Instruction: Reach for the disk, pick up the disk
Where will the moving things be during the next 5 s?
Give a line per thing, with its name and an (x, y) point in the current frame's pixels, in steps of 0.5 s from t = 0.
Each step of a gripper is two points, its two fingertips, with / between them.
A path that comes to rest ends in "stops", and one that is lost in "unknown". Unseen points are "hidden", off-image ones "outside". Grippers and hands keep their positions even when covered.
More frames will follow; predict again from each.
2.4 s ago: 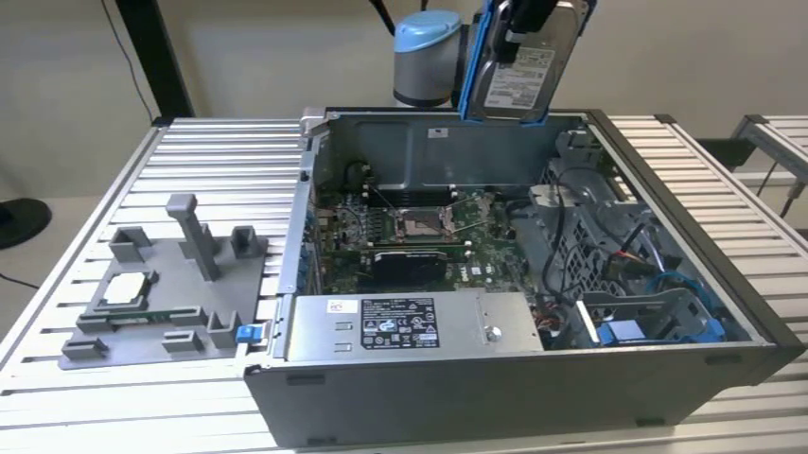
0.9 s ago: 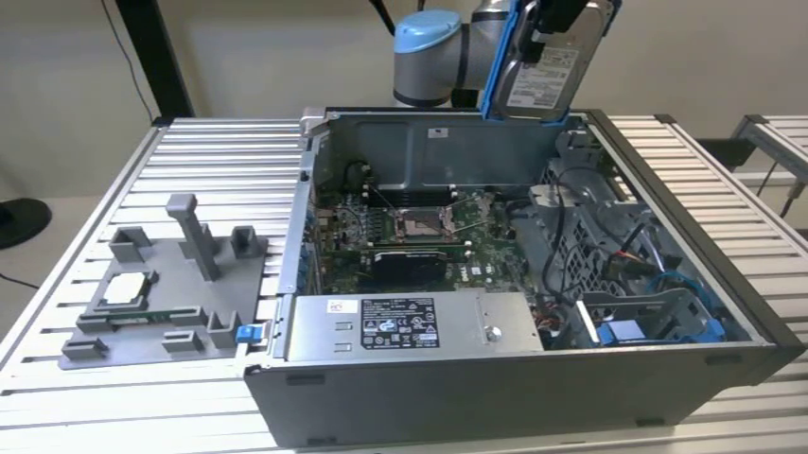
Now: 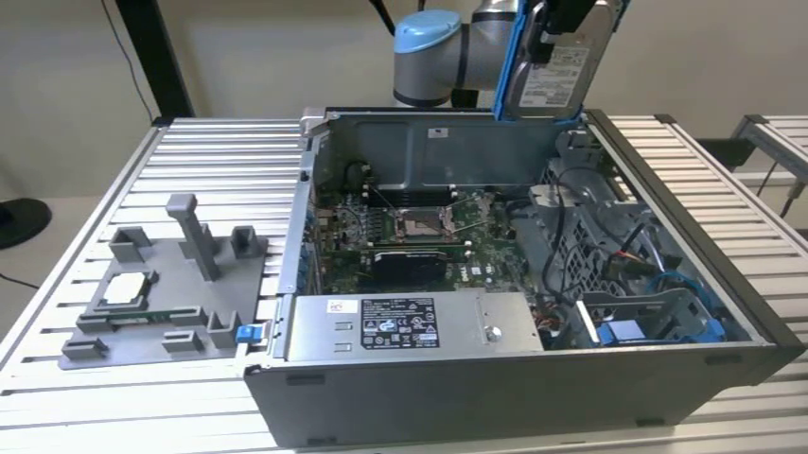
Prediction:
hard disk in blue caddy: (558, 44) (564, 43) (570, 41) (573, 39) (574, 36) (575, 35) (578, 36) (583, 39) (590, 44) (596, 50) (601, 57)
gripper: (535, 52)/(535, 52) (546, 52)/(546, 52) (548, 51)/(548, 51) (550, 47)/(550, 47) (552, 42)/(552, 42) (552, 42)/(552, 42) (554, 44)/(554, 44) (558, 47)/(558, 47) (563, 52)/(563, 52) (568, 59)/(568, 59) (573, 64)/(573, 64)

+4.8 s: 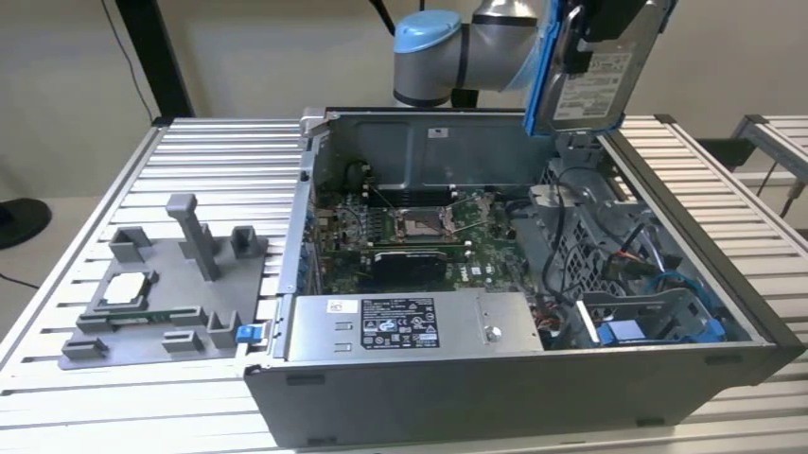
hard disk in blue caddy: (600, 54) (603, 61) (606, 67) (610, 73) (613, 78) (617, 83) (624, 89) (630, 95) (636, 102) (642, 109) (651, 116)
gripper: (571, 62)/(571, 62) (574, 67)/(574, 67) (577, 72)/(577, 72) (580, 77)/(580, 77) (583, 82)/(583, 82) (587, 88)/(587, 88) (592, 94)/(592, 94) (597, 101)/(597, 101) (602, 108)/(602, 108) (607, 115)/(607, 115) (613, 123)/(613, 123)

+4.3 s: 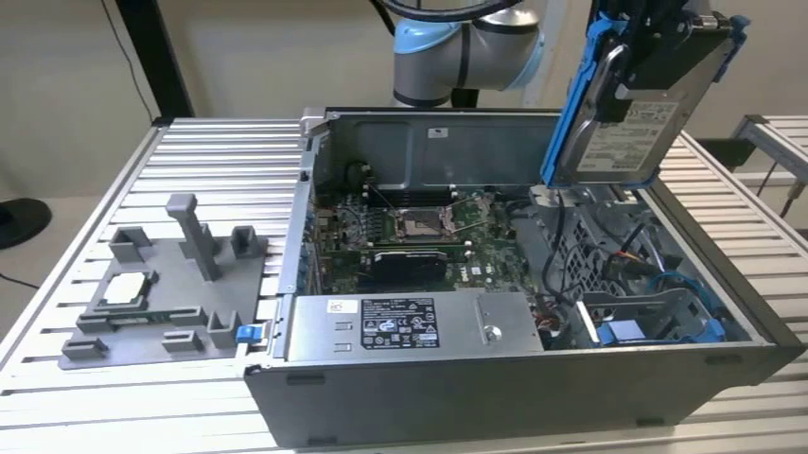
hard disk in blue caddy: (639, 106) (648, 113) (657, 121) (666, 128) (675, 135) (688, 143) (699, 153) (709, 162) (714, 167) (718, 172) (721, 175)
gripper: (605, 112)/(605, 112) (610, 120)/(610, 120) (616, 127)/(616, 127) (623, 136)/(623, 136) (633, 143)/(633, 143) (644, 149)/(644, 149) (655, 157)/(655, 157) (665, 168)/(665, 168) (675, 181)/(675, 181) stops

